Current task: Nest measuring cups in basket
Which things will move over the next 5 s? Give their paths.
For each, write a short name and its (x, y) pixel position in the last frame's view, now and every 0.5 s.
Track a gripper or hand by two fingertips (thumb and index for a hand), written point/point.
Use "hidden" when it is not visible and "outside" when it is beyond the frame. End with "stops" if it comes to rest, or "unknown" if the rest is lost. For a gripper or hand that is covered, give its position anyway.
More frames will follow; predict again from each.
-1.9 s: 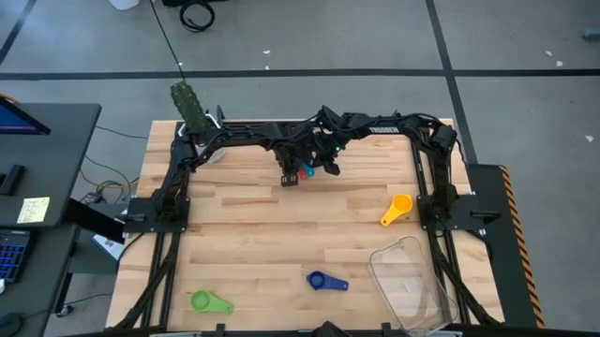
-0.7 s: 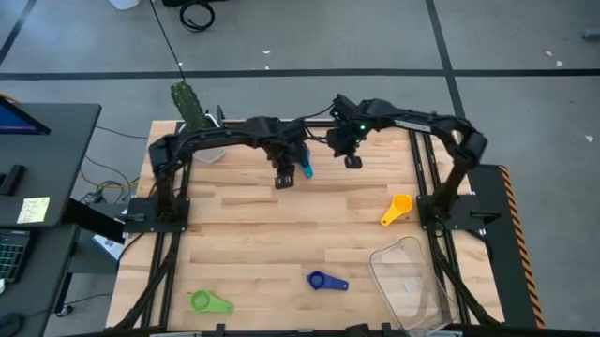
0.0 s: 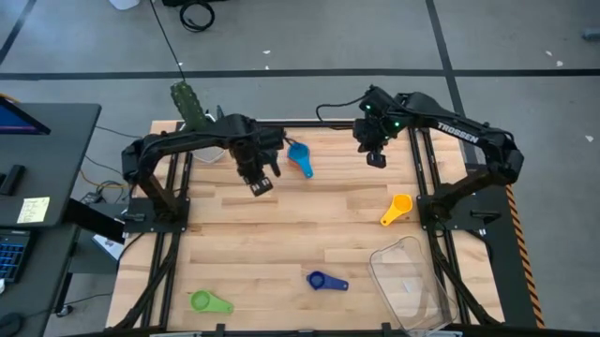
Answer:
yellow measuring cup: (397, 208) (397, 208) (397, 208) (397, 208) (397, 208) (397, 208) (385, 200) (365, 181) (343, 161) (321, 141) (309, 146)
hand on the right: outside outside outside outside outside outside outside outside outside (319, 325)/(315, 315) (309, 325)/(303, 317)
robot's left gripper: (256, 185)/(256, 185) (252, 204)/(252, 205) (254, 204)/(255, 204) (253, 199)/(254, 199) (253, 197)/(253, 198) (253, 197)/(253, 197) (253, 197)/(253, 197) (250, 191)/(250, 192) (245, 186)/(245, 186) (240, 182)/(240, 182) (240, 178)/(240, 178)
robot's right gripper: (358, 154)/(358, 153) (368, 161)/(368, 160) (370, 162)/(369, 158) (390, 185)/(388, 178) (396, 196)/(394, 190) (399, 202)/(397, 196) (388, 192)/(388, 191) (360, 163)/(360, 163) (338, 129)/(337, 128) (311, 123)/(310, 123) (296, 137)/(295, 137)

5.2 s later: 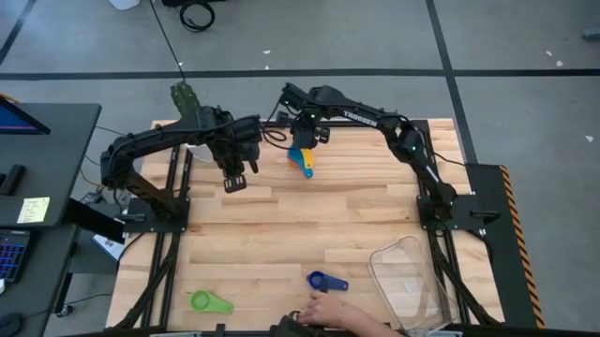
hand on the right: (305, 325)/(297, 318) (307, 324)/(298, 317) (309, 323)/(300, 316) (311, 321)/(302, 314) (313, 320)/(303, 311) (313, 319)/(304, 309) (315, 319)/(304, 309) (316, 320)/(307, 310) (318, 320)/(311, 311) (320, 321)/(314, 312) outside
robot's left gripper: (239, 175)/(239, 175) (237, 170)/(237, 170) (237, 169)/(237, 169) (237, 169)/(237, 169) (237, 169)/(237, 169) (237, 169)/(237, 169) (237, 169)/(237, 169) (237, 169)/(237, 169) (237, 169)/(237, 169) (245, 163)/(245, 163) (261, 161)/(262, 162)
robot's right gripper: (295, 140)/(294, 140) (293, 145)/(292, 145) (293, 148)/(291, 148) (295, 148)/(294, 147) (290, 143)/(289, 142) (293, 146)/(290, 144) (293, 146)/(290, 144) (291, 144)/(290, 143) (294, 146)/(290, 142) (301, 131)/(299, 127) (325, 135)/(325, 135)

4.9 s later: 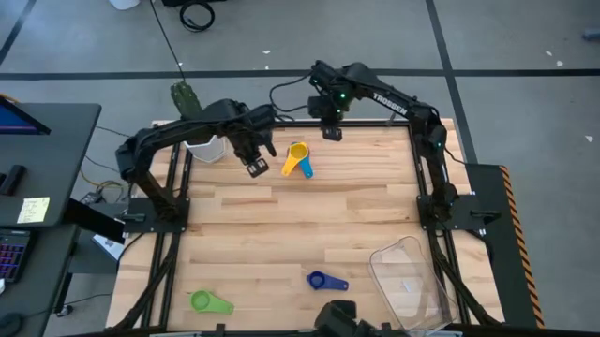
robot's left gripper: (253, 162)/(253, 162) (273, 161)/(273, 161) (276, 160)/(276, 160) (271, 167)/(271, 167) (283, 166)/(283, 166) (291, 170)/(291, 170) (296, 172)/(297, 172) (296, 176)/(296, 176) (275, 198)/(275, 198) (261, 207)/(261, 207) (240, 231)/(240, 231)
robot's right gripper: (321, 132)/(321, 131) (330, 146)/(330, 146) (326, 150)/(326, 150) (322, 156)/(322, 156) (316, 158)/(316, 157) (314, 165)/(314, 165) (311, 166)/(311, 166) (312, 165)/(312, 165) (329, 177)/(329, 177) (346, 210)/(346, 210) (350, 211)/(350, 211)

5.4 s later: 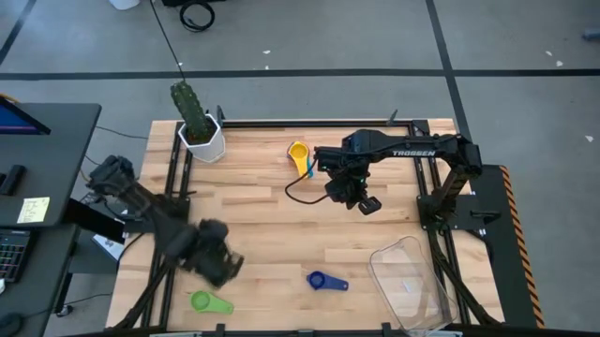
robot's left gripper: (221, 256)/(221, 256) (205, 285)/(207, 286) (204, 308)/(210, 314) (200, 314)/(205, 319) (201, 312)/(205, 318) (207, 320)/(211, 325) (202, 309)/(206, 314) (203, 308)/(207, 313) (203, 307)/(206, 312) (201, 302)/(205, 307) (199, 299)/(202, 304)
robot's right gripper: (350, 211)/(349, 210) (349, 211)/(349, 210) (348, 210)/(348, 210) (347, 210)/(347, 210) (347, 209)/(346, 208) (346, 207)/(346, 207) (345, 203)/(345, 202) (345, 202)/(345, 202) (344, 202)/(343, 201) stops

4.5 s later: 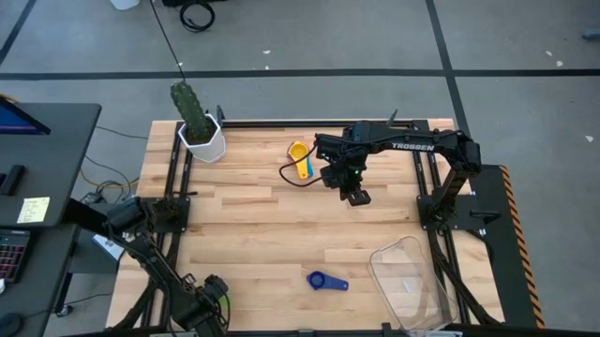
green measuring cup: (207, 299) (206, 296) (204, 294) (204, 275) (224, 239) (252, 183) (276, 139) (287, 144) (298, 149) (302, 154) (302, 154)
robot's left gripper: (201, 302)/(205, 307) (199, 299)/(202, 304) (200, 299)/(201, 300) (196, 277)/(196, 278) (209, 249)/(210, 250) (247, 191)/(247, 192) (270, 139)/(270, 140) (293, 146)/(293, 147) (297, 157)/(297, 157) (295, 156)/(295, 157) (295, 149)/(294, 151)
robot's right gripper: (343, 202)/(342, 201) (339, 202)/(339, 202) (338, 202)/(338, 201) (340, 201)/(339, 201) (348, 176)/(348, 176) (357, 148)/(357, 147) (352, 137)/(352, 136) (352, 127)/(352, 126) (355, 119)/(355, 119) stops

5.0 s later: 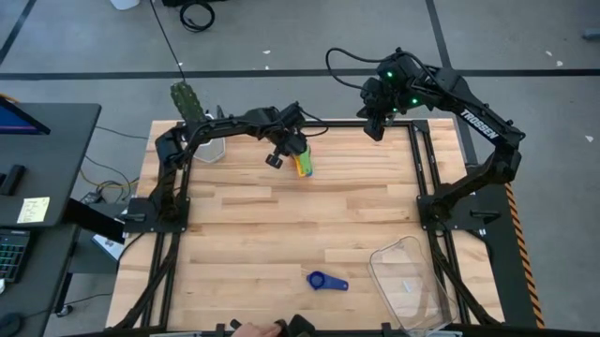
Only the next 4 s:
robot's left gripper: (295, 149)/(294, 151) (296, 150)/(295, 152) (280, 156)/(280, 159) (287, 161)/(287, 161) (290, 162)/(290, 162) (295, 165)/(295, 166) (297, 165)/(297, 165) (289, 161)/(289, 161) (282, 168)/(281, 168)
robot's right gripper: (356, 117)/(357, 117) (356, 117)/(357, 117) (351, 120)/(351, 120) (332, 135)/(332, 135) (319, 153)/(320, 153) (313, 162)/(313, 162) (308, 166)/(308, 166) (312, 156)/(312, 156) (321, 147)/(321, 147)

